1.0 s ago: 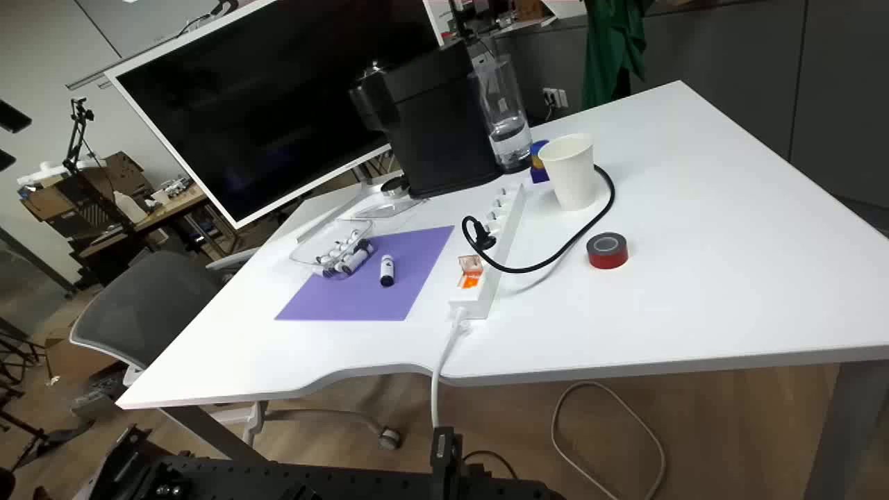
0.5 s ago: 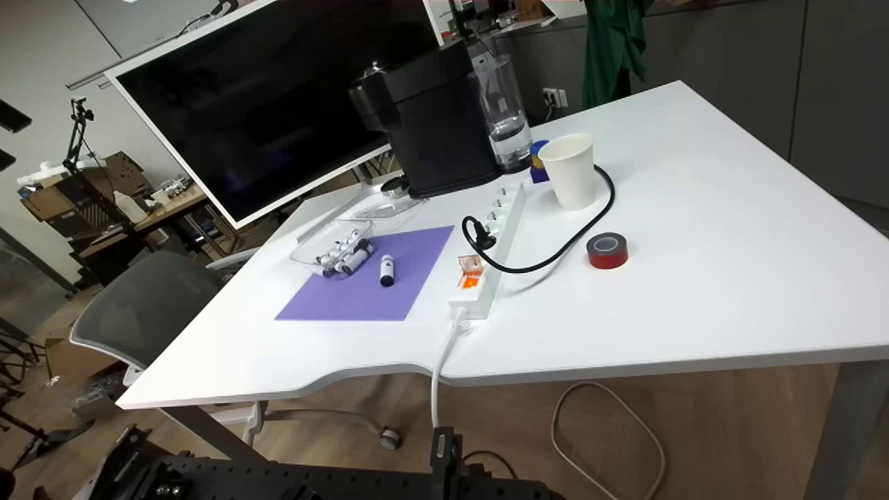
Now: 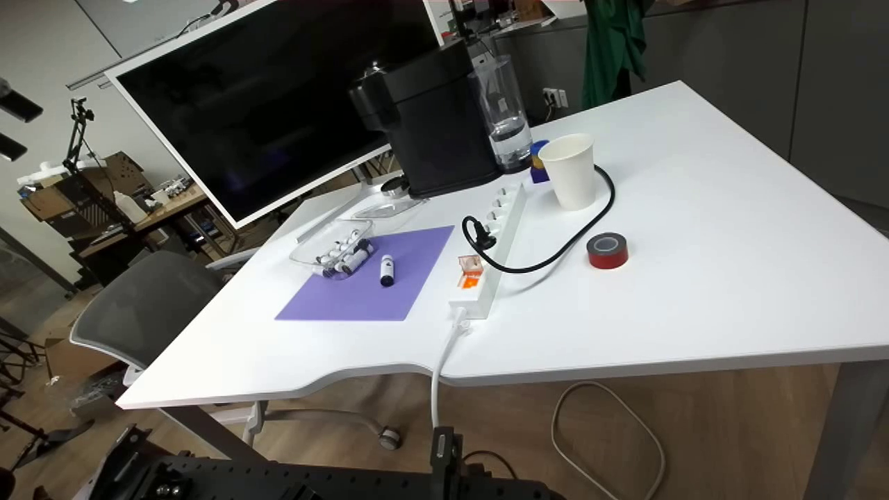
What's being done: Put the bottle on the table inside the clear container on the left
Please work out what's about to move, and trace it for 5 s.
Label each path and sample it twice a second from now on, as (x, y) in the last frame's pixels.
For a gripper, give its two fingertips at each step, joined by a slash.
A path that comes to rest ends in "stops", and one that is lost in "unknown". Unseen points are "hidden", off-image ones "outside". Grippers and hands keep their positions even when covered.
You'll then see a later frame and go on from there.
small white bottle with black cap: (388, 271) (388, 271) (388, 271) (388, 271) (388, 271) (388, 271) (388, 271) (388, 271) (388, 271) (389, 268) (385, 242)
gripper: (35, 113)/(19, 150) (165, 93)/(129, 122) (264, 130)/(213, 146) (281, 141)/(231, 157) (364, 166)/(315, 188) (385, 206)/(341, 227) (383, 227)/(340, 247) (395, 240)/(353, 263) (411, 251)/(371, 274) (407, 262)/(385, 276) (399, 248)/(389, 255)

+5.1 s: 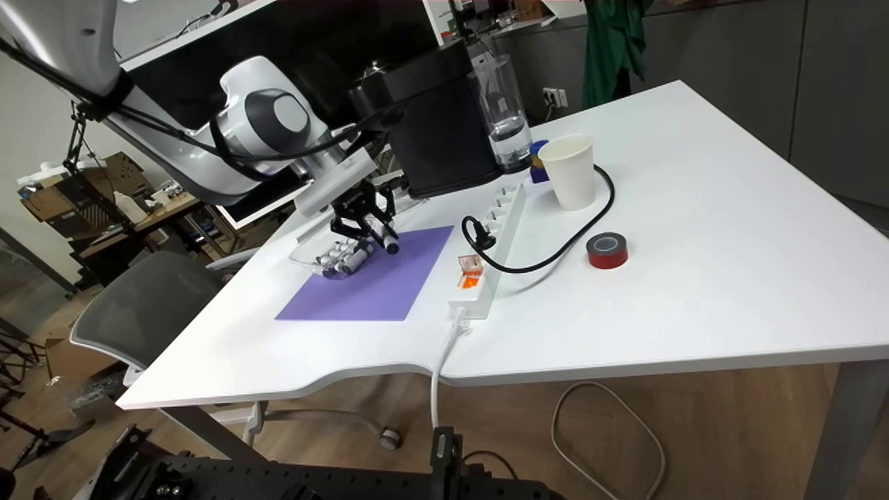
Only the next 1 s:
small white bottle with black cap: (383, 235) (349, 214) (350, 231)
gripper: (396, 236)/(386, 244) (362, 213)/(353, 221) (340, 219)/(325, 232)

